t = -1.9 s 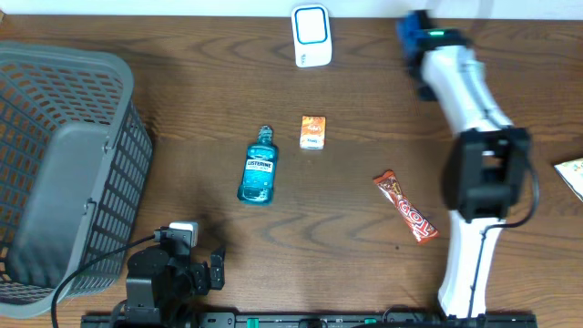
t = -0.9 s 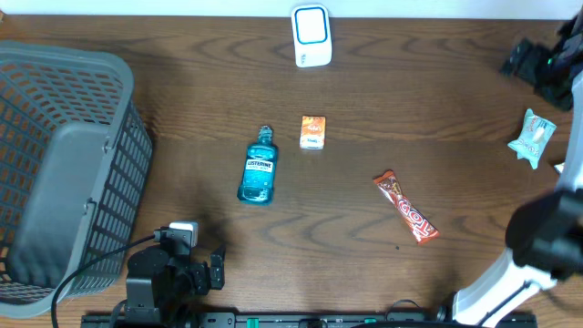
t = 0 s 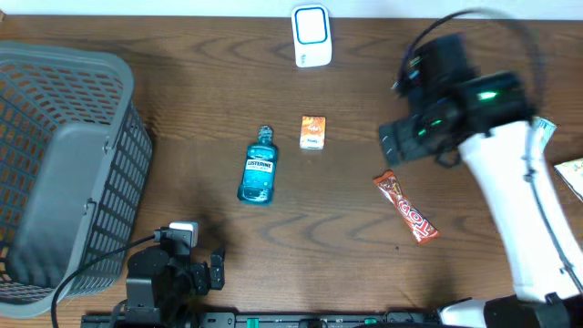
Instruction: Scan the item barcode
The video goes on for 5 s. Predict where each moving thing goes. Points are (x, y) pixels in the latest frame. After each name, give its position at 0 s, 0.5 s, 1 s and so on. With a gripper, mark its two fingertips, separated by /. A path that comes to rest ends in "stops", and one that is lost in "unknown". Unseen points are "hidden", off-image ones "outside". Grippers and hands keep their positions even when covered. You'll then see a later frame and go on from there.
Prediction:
red candy bar: (406, 207) (406, 207) (402, 206) (386, 192) (377, 184) hidden hidden (350, 178) (330, 184) (327, 187) (324, 176)
robot's right gripper: (387, 155)/(437, 140) (368, 191)/(411, 179) (388, 201)/(401, 198) (376, 165)/(376, 165) (357, 184)/(386, 173) (378, 182)/(390, 177) (389, 182)/(389, 182) (343, 174)/(343, 174) (328, 191)/(328, 191) stops

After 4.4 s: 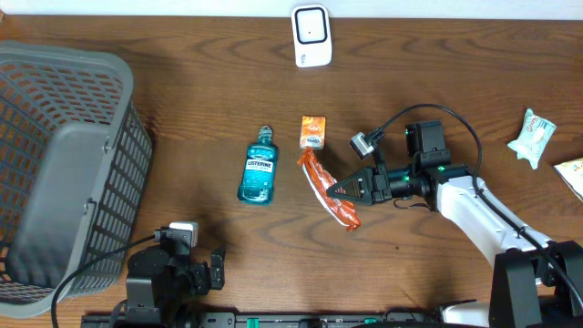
light blue packet: (533, 138) (533, 138) (533, 138) (533, 138) (533, 138) (533, 138) (533, 138) (533, 138) (533, 138) (541, 147) (548, 154)
red candy bar: (328, 190) (325, 179) (322, 168) (319, 157) (304, 91) (290, 26) hidden hidden (509, 92) (529, 108) (541, 119)
robot's right gripper: (327, 193)/(327, 193) (327, 192)/(327, 192) (310, 201)/(310, 201) (316, 156)/(316, 156) (301, 90)/(301, 90) (291, 20)/(291, 20) (299, 14)/(299, 14) (349, 21)/(349, 21) (476, 61)/(476, 61) (545, 113)/(546, 113) (569, 65)/outside

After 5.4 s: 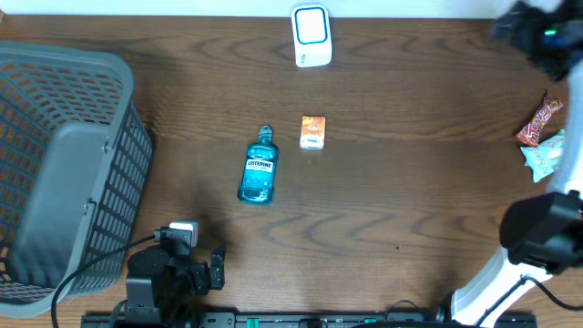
orange tissue pack: (312, 132) (312, 132) (312, 132) (312, 132) (311, 133) (317, 142) (323, 176) (323, 222) (326, 234) (325, 229) (321, 203)
robot's right gripper: (489, 25)/(530, 50) (338, 84)/(377, 96) (316, 127)/(342, 133) (315, 131)/(334, 137) (315, 138)/(318, 139) (319, 147)/(319, 147) (324, 180)/(324, 180) (330, 229)/(330, 229) (332, 236)/(332, 236) (331, 233)/(331, 233) (326, 204)/(326, 204)

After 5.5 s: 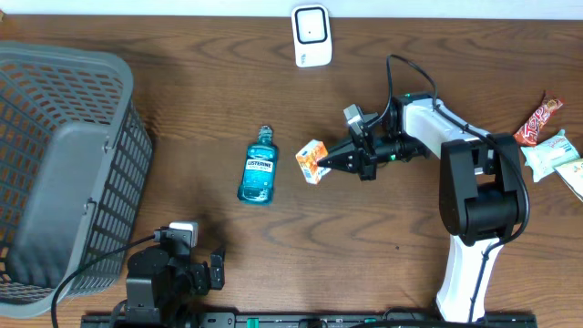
orange tissue pack: (312, 161) (306, 107) (302, 75) hidden hidden hidden hidden (557, 118) hidden (558, 118) (558, 118)
robot's right gripper: (318, 160)/(318, 160) (313, 105)/(313, 105) (314, 36)/(314, 36) (319, 20)/(319, 20) (327, 24)/(327, 24) (438, 33)/(438, 33) (578, 97)/(578, 97) (540, 81)/outside (378, 46)/(414, 59) (263, 149)/(304, 144) (243, 174)/(284, 166)

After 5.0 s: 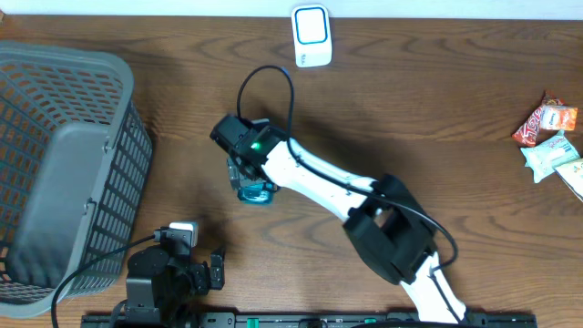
blue Listerine mouthwash bottle: (259, 169) (262, 171) (268, 174) (306, 163) (340, 153) (352, 149) (356, 150) (351, 154) (330, 155) (323, 158) (323, 158)
robot's right gripper: (243, 174)/(284, 166) (256, 182)/(280, 178) (260, 185)/(284, 179) (300, 179)/(323, 173) (339, 160)/(368, 158) (346, 156)/(381, 154) (348, 156)/(378, 153) (361, 162)/(372, 161) (319, 171)/(331, 168) (310, 172)/(335, 167) (311, 162)/(351, 152)

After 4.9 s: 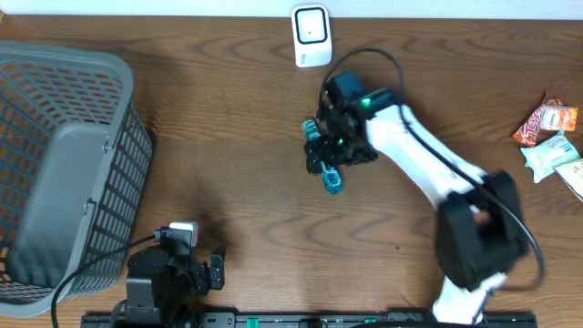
blue Listerine mouthwash bottle: (323, 158) (323, 158) (323, 158) (324, 154) (327, 152) (316, 163) (310, 187) (318, 189) (327, 179) stops
robot's right gripper: (310, 165)/(348, 156) (311, 171)/(351, 159) (311, 179)/(350, 167) (327, 175)/(338, 172) (329, 173)/(339, 170) (319, 181)/(328, 175) (307, 192)/(314, 183) (322, 196)/(330, 187) (341, 210)/(350, 203) (327, 194)/(350, 181) (334, 203)/(352, 192)

